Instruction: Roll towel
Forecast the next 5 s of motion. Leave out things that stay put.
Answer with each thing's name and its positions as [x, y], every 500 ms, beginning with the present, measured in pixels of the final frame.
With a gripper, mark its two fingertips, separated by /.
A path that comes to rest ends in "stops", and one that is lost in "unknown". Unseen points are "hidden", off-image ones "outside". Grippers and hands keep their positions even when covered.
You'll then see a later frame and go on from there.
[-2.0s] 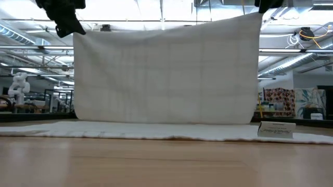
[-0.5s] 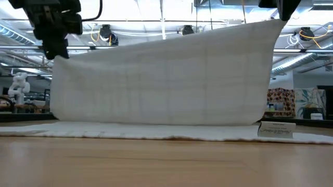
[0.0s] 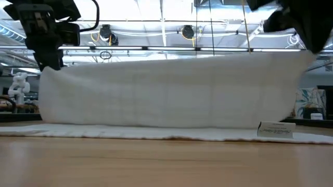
white checked towel: [171, 98] [154, 109] [148, 112] [169, 126] stops
robot's left gripper: [58, 67]/[58, 66] [56, 58]/[56, 57] [56, 56]/[56, 54] [41, 59]/[33, 40] [33, 88]/[26, 78] [35, 107]/[29, 107] [31, 111]/[28, 110] [29, 109]/[25, 109] [31, 109]/[26, 108] [33, 112]/[30, 111] [32, 113]/[32, 113]
robot's right gripper: [322, 52]/[322, 52] outside [309, 53]/[308, 53] [276, 77]/[272, 80] outside/[322, 107] outside/[322, 116] outside/[332, 144] outside outside outside outside

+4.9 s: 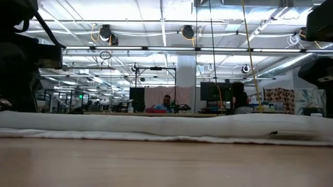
white checked towel: [169, 129] [171, 127] [172, 126] [172, 126] [166, 124] [160, 121] [155, 130] [158, 133] [159, 133] [155, 135] [153, 144]
robot's left gripper: [36, 113]/[34, 112] [24, 108]/[23, 108] [36, 108]/[34, 102] [31, 119]/[33, 110] [33, 98]/[33, 97] [43, 58]/[43, 57] outside [22, 41]/outside [97, 92]/[94, 89] [92, 132]/[91, 132] [62, 132]/[60, 130]
robot's right gripper: outside outside outside outside outside outside outside outside [280, 71]/[279, 76] [231, 118]/[231, 118] [191, 120]/[191, 120]

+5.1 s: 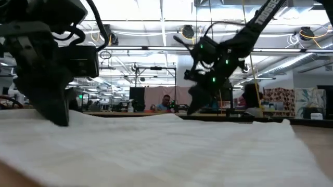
white checked towel: [153, 146] [110, 136] [137, 142] [160, 134] [159, 133] [159, 133] [159, 133] [160, 134] [169, 135] [166, 83] [174, 124]
robot's left gripper: [66, 123]/[65, 121] [71, 81]/[69, 79] [70, 94]/[55, 81] [98, 115]/[95, 115] [93, 106]/[92, 101] [81, 60]/[56, 40] [76, 81]/[20, 71] [50, 129]/outside [42, 144]/[35, 145] [8, 37]/[4, 34] [75, 112]/[74, 110]
robot's right gripper: [187, 114]/[187, 114] [217, 112]/[217, 112] [238, 135]/[238, 135] [220, 125]/[220, 125] [214, 101]/[214, 101] [325, 106]/[313, 109] outside outside outside outside [307, 120]/[306, 120]

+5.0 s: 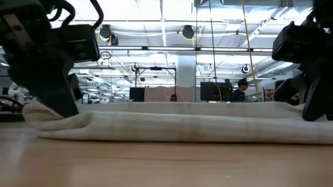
robot's left gripper: [75, 112]/[74, 110] [89, 118]/[86, 105] [95, 114]/[95, 100] [86, 75]/[83, 56] [90, 83]/[61, 76] [99, 106]/[84, 116] [103, 98]/[86, 112] [91, 122]/[83, 126] [88, 106]/[88, 105] [93, 116]/[93, 116] [85, 124]/[84, 117]
robot's right gripper: [307, 120]/[306, 120] [270, 99]/[263, 101] [305, 91]/[279, 93] [285, 142]/[266, 137] [271, 141]/[264, 140] [268, 144]/[267, 144] [269, 147]/[267, 147] [277, 138]/[275, 139] [319, 77]/[284, 85] [282, 141]/[255, 122] [246, 133]/[245, 133]

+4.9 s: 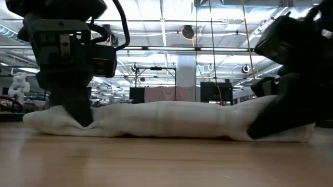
white checked towel: [172, 119] [164, 121] [160, 121] [153, 115] [150, 115] [140, 115] [129, 115] [126, 114] [129, 115] [131, 116] [128, 114]
robot's left gripper: [87, 124]/[87, 121] [95, 71]/[81, 46] [98, 96]/[71, 104] [93, 113]/[92, 113] [90, 114]/[90, 113] [85, 121]/[85, 118] [80, 95]/[74, 72] [120, 47]/[106, 38] [127, 109]/[118, 125] [122, 126]/[120, 130] [123, 117]/[122, 115]
robot's right gripper: [248, 133]/[247, 132] [242, 140]/[241, 140] [237, 141]/[237, 141] [250, 131]/[248, 133] [258, 60]/[237, 64] [215, 127]/[212, 123] [208, 134]/[207, 135] [197, 131]/[197, 132] [198, 132]/[199, 133] [203, 97]/[202, 105] [219, 61]/[204, 62]

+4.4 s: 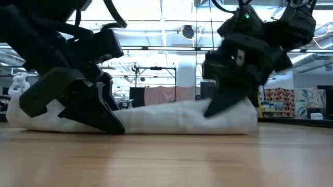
white checked towel: [131, 116] [129, 114] [127, 113] [125, 111] [127, 112] [129, 113] [132, 113] [134, 113] [133, 113] [140, 113] [146, 112]
robot's left gripper: [123, 125]/[119, 133] [122, 117]/[121, 116] [125, 112]/[125, 108] [116, 106]/[113, 95] [127, 67]/[118, 62] [119, 105]/[114, 115] [121, 120]/[120, 120] [122, 105]/[121, 103] [121, 111]/[120, 109] [130, 76]/[126, 64] [128, 104]/[126, 117]
robot's right gripper: [203, 115]/[204, 120] [223, 53]/[207, 59] [206, 122]/[200, 113] [195, 129]/[195, 129] [193, 122]/[193, 124] [199, 121]/[200, 123] [206, 79]/[202, 87] [213, 91]/[205, 89] [201, 119]/[199, 118] [210, 120]/[210, 120] [209, 114]/[209, 114]

